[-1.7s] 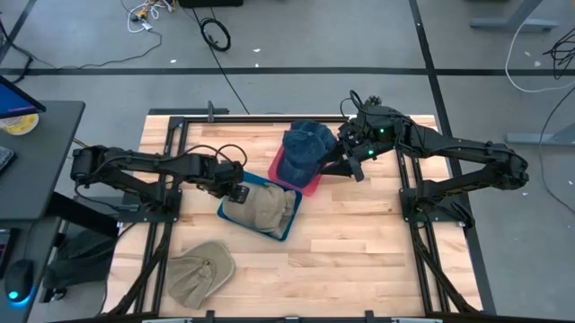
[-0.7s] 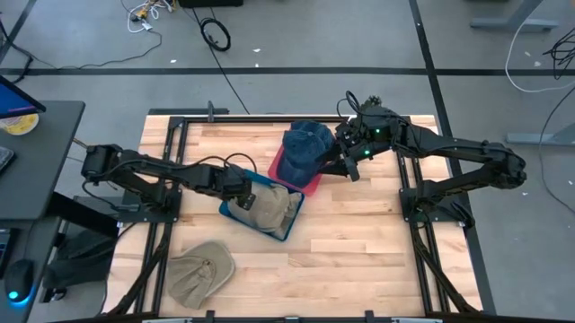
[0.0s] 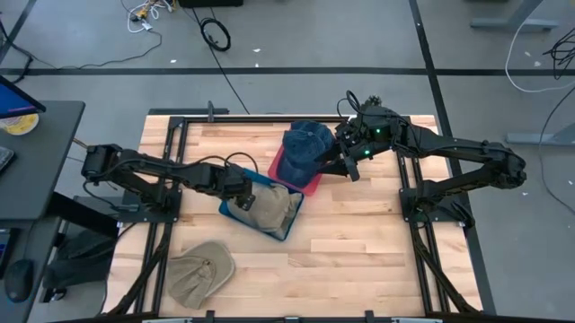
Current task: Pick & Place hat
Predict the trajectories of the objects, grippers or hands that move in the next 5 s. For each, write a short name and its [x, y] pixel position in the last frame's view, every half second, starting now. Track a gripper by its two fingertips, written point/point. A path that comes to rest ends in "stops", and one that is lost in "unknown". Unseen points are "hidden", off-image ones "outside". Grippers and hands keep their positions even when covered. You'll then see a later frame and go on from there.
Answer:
khaki baseball cap: [199, 274] [199, 274] [199, 274] [199, 274] [199, 274] [200, 275] [201, 276] [214, 263] [238, 224] [255, 196] [263, 185]
robot's left gripper: [232, 190]/[244, 197] [229, 185]/[241, 193] [240, 205]/[245, 215] [205, 229]/[210, 242] [195, 243]/[199, 255] [193, 244]/[197, 256] [195, 254]/[196, 255] [198, 249]/[198, 249] [219, 200]/[219, 201] [231, 175]/[231, 176] [232, 160]/[232, 161]

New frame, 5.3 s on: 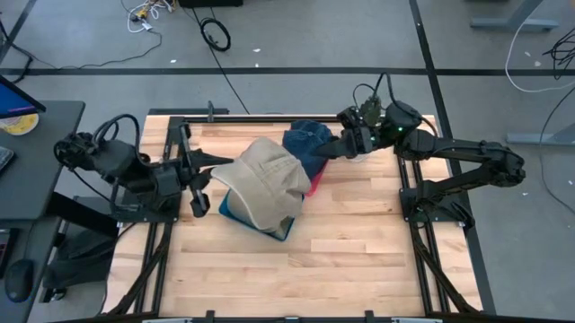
khaki baseball cap: [264, 183] [274, 181] [284, 179] [288, 171] [290, 161] [315, 153] [321, 140] [323, 137] [322, 138] [317, 139] [301, 143]
robot's left gripper: [232, 161]/[233, 162] [251, 160]/[251, 161] [253, 157]/[253, 158] [254, 156]/[254, 158] [249, 141]/[252, 151] [242, 137]/[243, 141] [253, 141]/[254, 140] [279, 150]/[279, 146] [286, 150]/[287, 147] stops
robot's right gripper: [320, 150]/[310, 153] [314, 147]/[295, 153] [319, 156]/[302, 158] [315, 157]/[314, 157] [322, 152]/[321, 152] [339, 129]/[338, 129] [333, 121]/[333, 121] [334, 122]/[334, 122] [336, 121]/[336, 121] [328, 125]/[327, 125] [324, 131]/[319, 129]

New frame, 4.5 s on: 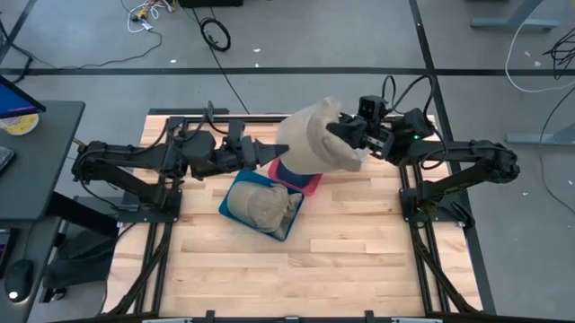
khaki baseball cap: [317, 139] [301, 143] [284, 147] [273, 157] [270, 176] [268, 195] [250, 187] [232, 179] [222, 176] [231, 184] [248, 193]
robot's left gripper: [287, 148]/[287, 147] [284, 149]/[284, 149] [262, 151]/[262, 151] [231, 158]/[231, 158] [224, 182]/[224, 183] [243, 187]/[243, 187] [249, 182]/[249, 182] [217, 178]/[217, 179] [189, 171]/[189, 171] [212, 175]/[212, 175] [236, 190]/[236, 191]
robot's right gripper: [328, 125]/[327, 125] [324, 131]/[319, 129] [341, 142]/[329, 129] [346, 149]/[338, 135] [341, 153]/[334, 140] [336, 153]/[330, 140] [335, 153]/[329, 141] [336, 161]/[329, 149] stops

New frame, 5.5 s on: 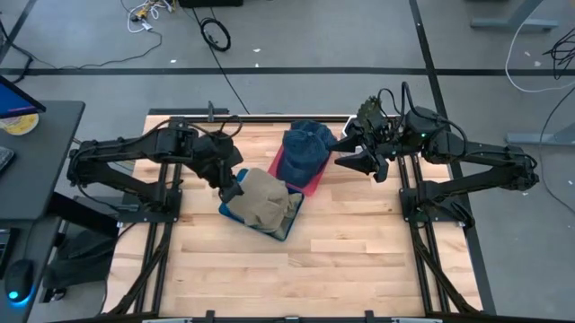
khaki baseball cap: [258, 198] [261, 205] [271, 194] [271, 192] [272, 189] [271, 191] [271, 191] [271, 192] [270, 196] [269, 207] [271, 208]
khaki baseball cap: [260, 206] [261, 206] [274, 195] [274, 195] [274, 195] [274, 195] [274, 195] [274, 195] [272, 200] [271, 210] [274, 212]
blue plastic bin: [261, 205] [262, 205] [274, 194] [274, 194] [274, 194] [274, 194] [274, 194] [274, 194] [273, 199] [272, 210] [275, 211]
pink plastic bin: [301, 163] [301, 163] [308, 153] stops
blue denim cap: [305, 153] [305, 153] [311, 143] stops
robot's left gripper: [242, 192]/[242, 193] [244, 199]/[244, 199] [252, 194]/[253, 195] [252, 185]/[252, 185] [255, 181]/[256, 181] [259, 187]/[260, 187] [256, 186]/[256, 187] [253, 193]/[254, 193] [251, 199]/[251, 199] [249, 206]/[249, 207] [250, 207]/[250, 207]

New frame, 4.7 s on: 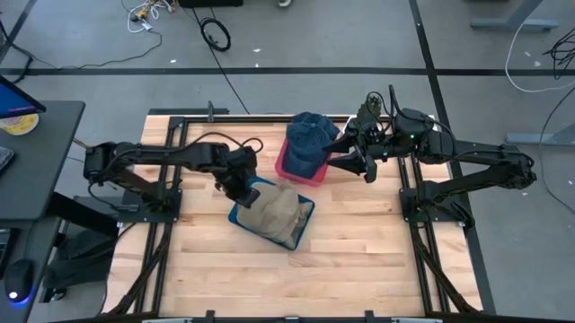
robot's left gripper: [247, 208]/[247, 208] [253, 202]/[253, 203] [241, 196]/[249, 202] [240, 195]/[252, 204] [253, 175]/[256, 180] [265, 187]/[265, 187] [245, 175]/[245, 175] [227, 177]/[227, 177] [216, 177]/[216, 177] [217, 181]/[217, 181] [222, 185]/[222, 185]

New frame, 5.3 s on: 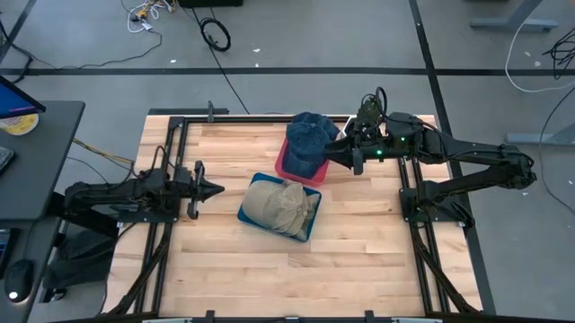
robot's right gripper: [323, 155]/[325, 147] [326, 161]/[328, 156] [345, 172]/[345, 171] [357, 177]/[357, 177] [378, 176]/[378, 176] [382, 180]/[382, 180] [395, 171]/[395, 171] [383, 178]/[383, 178] [367, 189]/[367, 189] [360, 194]/[360, 194] [360, 193]/[359, 193]

